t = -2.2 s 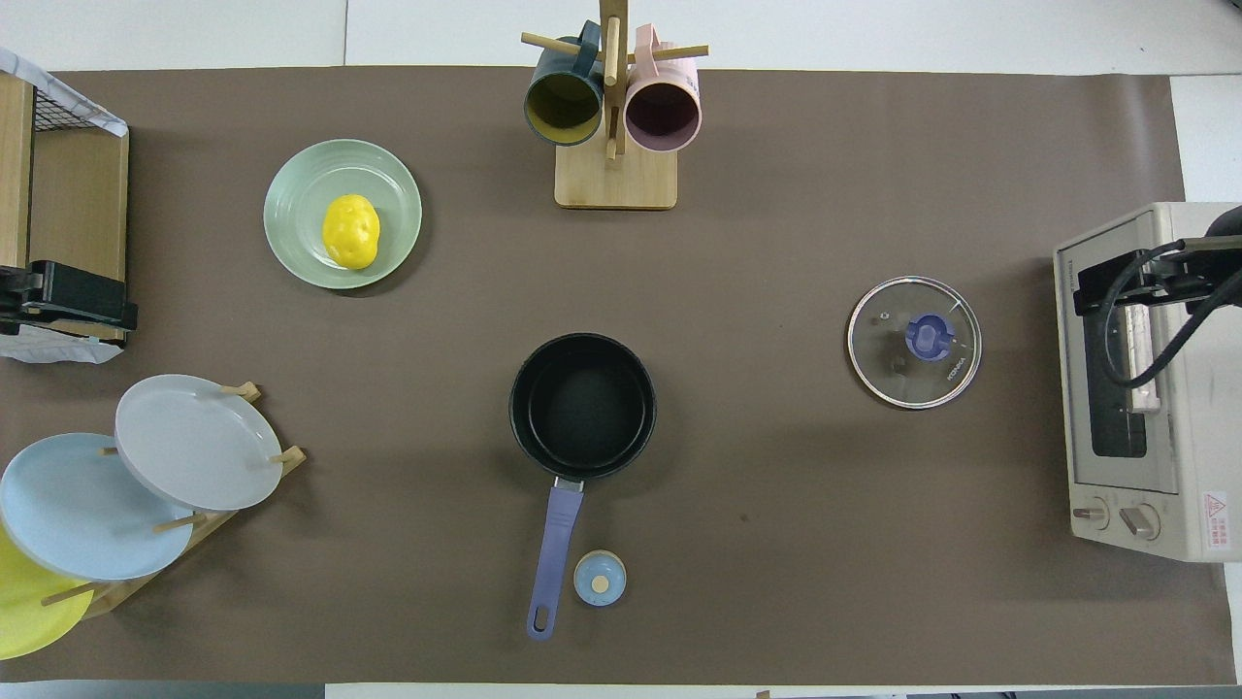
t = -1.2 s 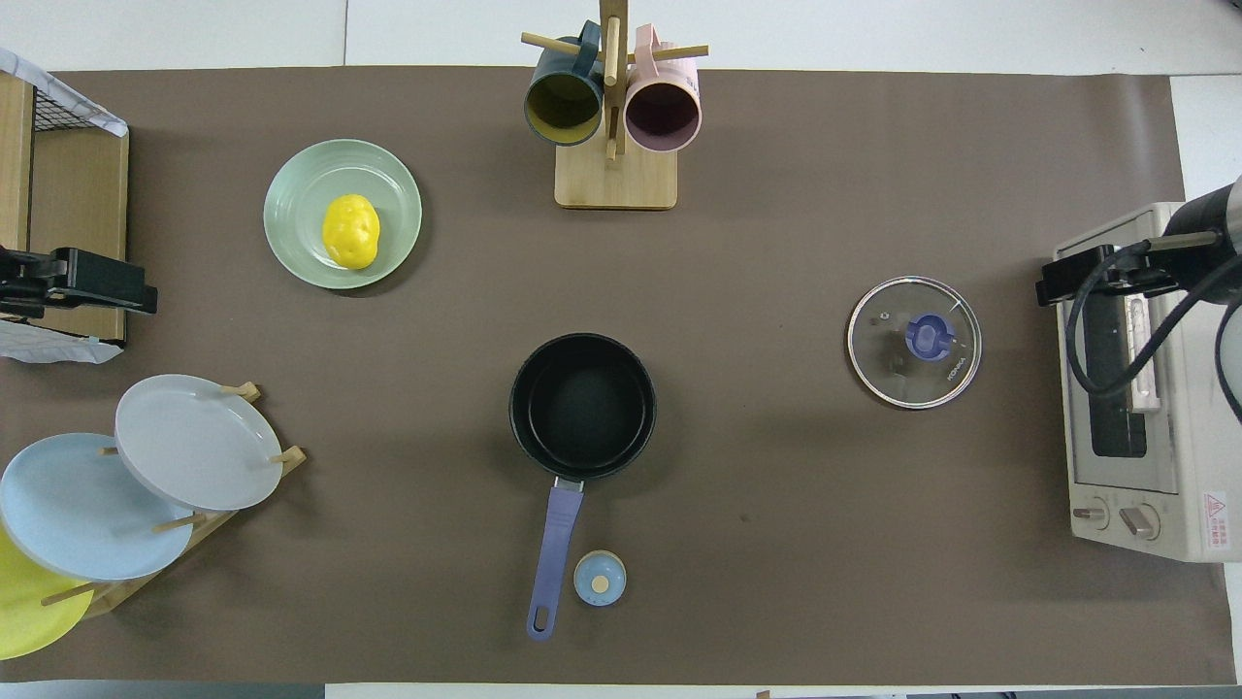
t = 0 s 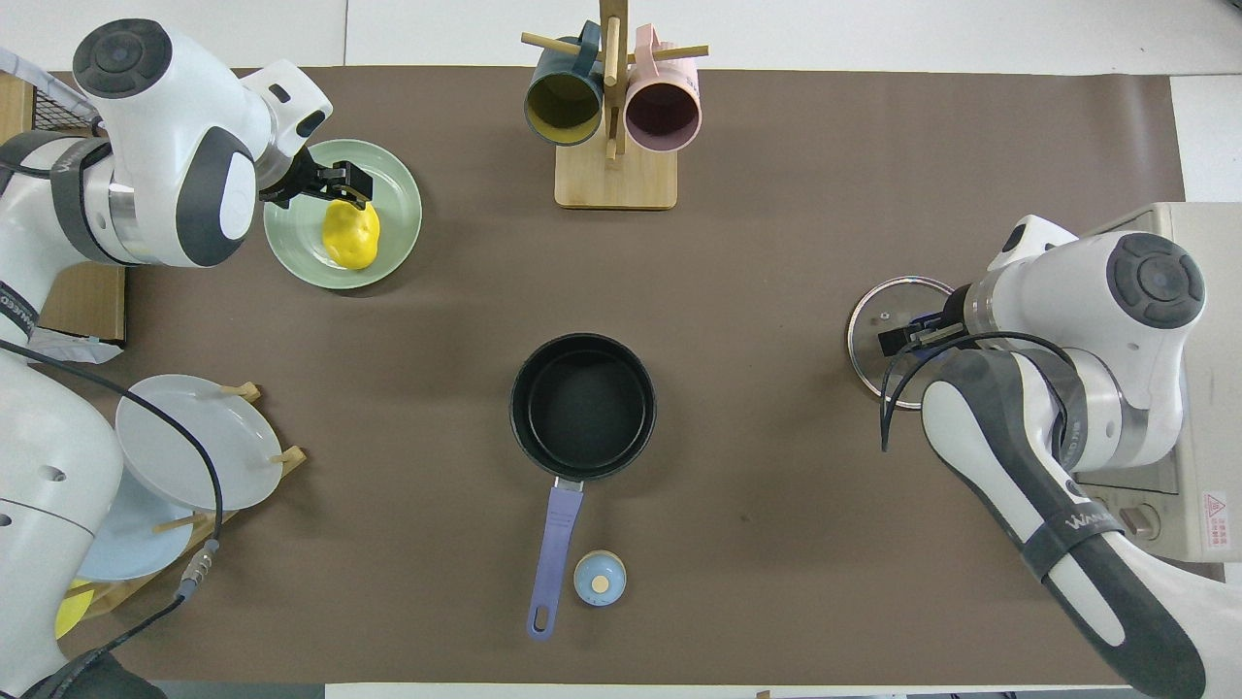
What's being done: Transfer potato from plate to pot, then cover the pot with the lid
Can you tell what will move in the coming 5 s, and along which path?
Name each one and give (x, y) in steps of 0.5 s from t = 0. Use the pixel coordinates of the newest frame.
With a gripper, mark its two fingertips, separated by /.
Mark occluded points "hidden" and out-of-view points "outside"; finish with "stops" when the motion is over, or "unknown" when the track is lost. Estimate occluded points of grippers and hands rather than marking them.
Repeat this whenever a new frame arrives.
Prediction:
yellow potato: (351, 231) (351, 231) (351, 231) (350, 230) (358, 237) (539, 369) (576, 409) (585, 418) stops
glass lid with blue knob: (914, 342) (914, 342) (914, 342) (914, 343) (922, 346) (983, 325) (982, 328) (982, 328) (981, 328) (977, 328) (913, 337)
robot's left gripper: (356, 197)/(285, 197) (363, 199)/(294, 198) (380, 211)/(313, 209) (367, 215)/(322, 214) (356, 201)/(303, 207) (568, 340)/(514, 346) (597, 388)/(549, 388) (607, 396)/(561, 395) (610, 403)/(564, 401) (607, 396)/(537, 392) (486, 319)/(399, 323)
robot's right gripper: (954, 319)/(887, 339) (953, 323)/(887, 342) (951, 326)/(894, 342) (944, 328)/(899, 341) (965, 312)/(917, 328) (1029, 299)/(971, 318) (1027, 301)/(969, 319) (1027, 301)/(969, 320) (1026, 301)/(968, 320) (1021, 301)/(963, 320) (969, 307)/(909, 324)

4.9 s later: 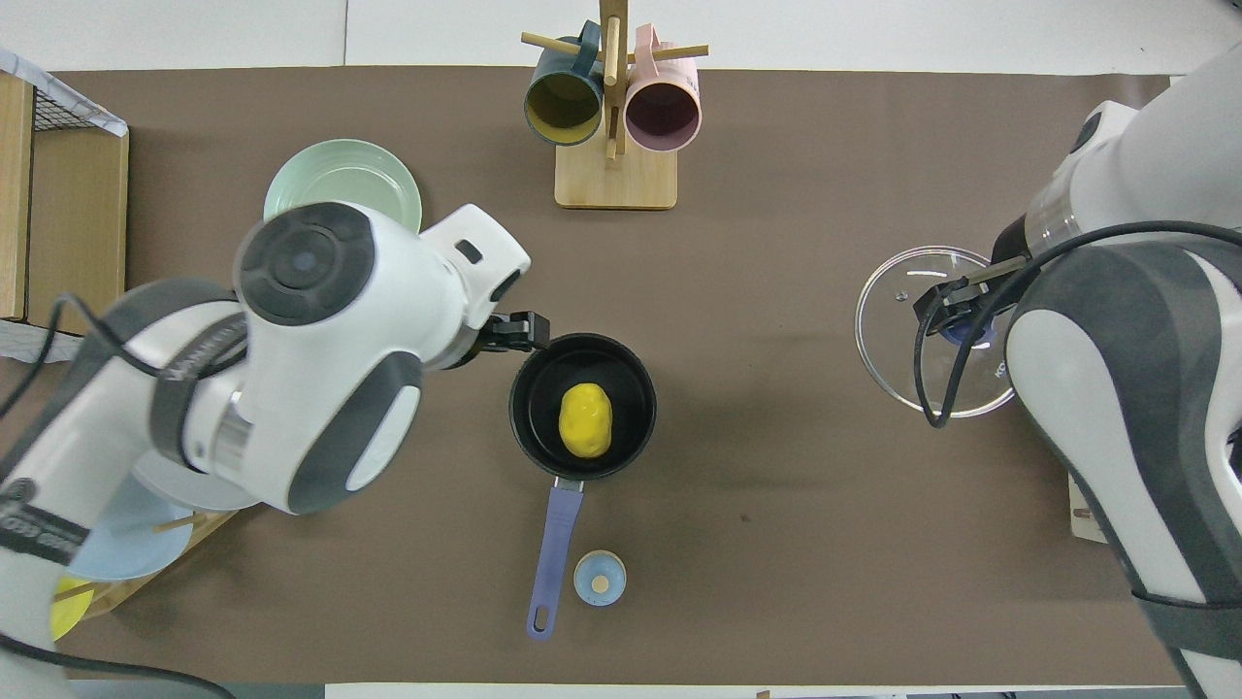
glass lid with blue knob: (945, 330) (710, 384) hidden hidden hidden hidden hidden hidden hidden (582, 406) (582, 406)
robot's left gripper: (519, 335)/(435, 337) (243, 286)/(143, 289) (163, 321)/(61, 314) (131, 336)/(20, 329) (132, 328)/(20, 326) (132, 324)/(21, 325) (136, 310)/(26, 317) (137, 309)/(26, 317) (132, 309)/(21, 317) (136, 310)/(26, 318) (141, 311)/(31, 319)
robot's right gripper: (986, 305)/(926, 323) (744, 367)/(678, 380) (591, 404)/(534, 413) (593, 402)/(539, 412) (596, 401)/(542, 412) (601, 396)/(548, 406) (603, 396)/(551, 406) (621, 386)/(545, 400) (682, 335)/(594, 349) (1009, 257)/(905, 276) (1079, 269)/(978, 282)

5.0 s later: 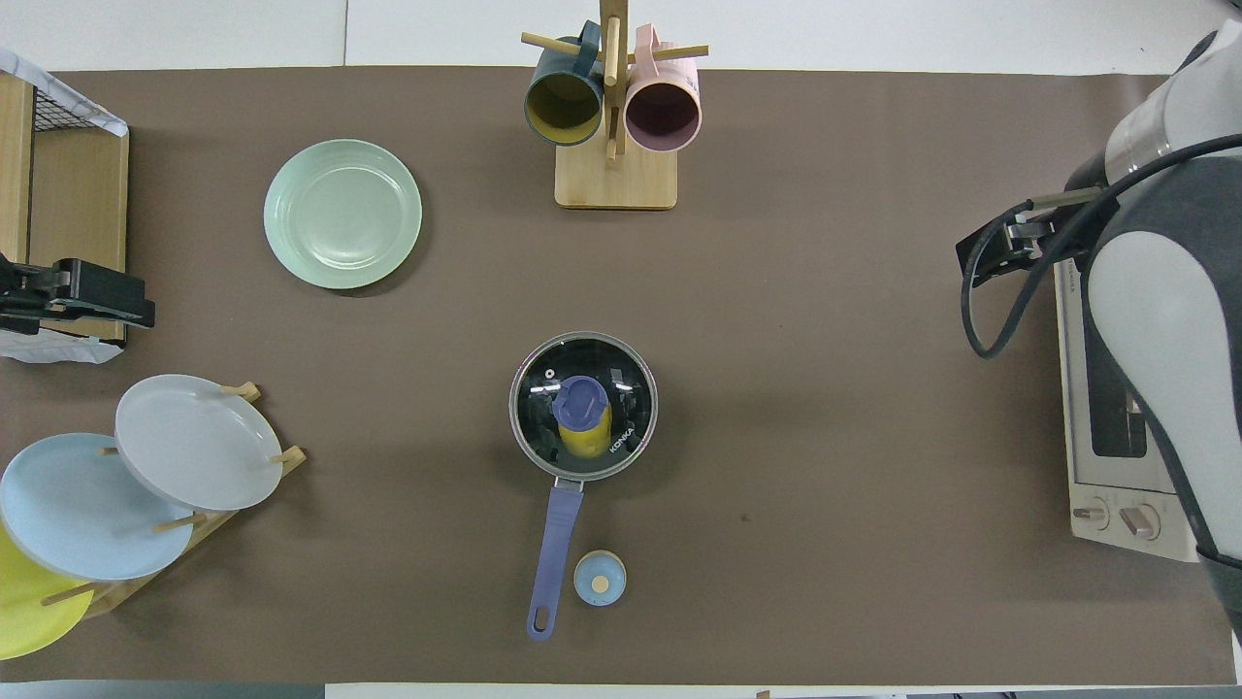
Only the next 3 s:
robot's right gripper: (1079, 269)/(978, 282) (1128, 316)/(1030, 326) (1149, 298)/(1051, 304) (1163, 299)/(1064, 303) (1161, 298)/(1063, 303) (1170, 307)/(1071, 312) (1168, 292)/(1068, 298)

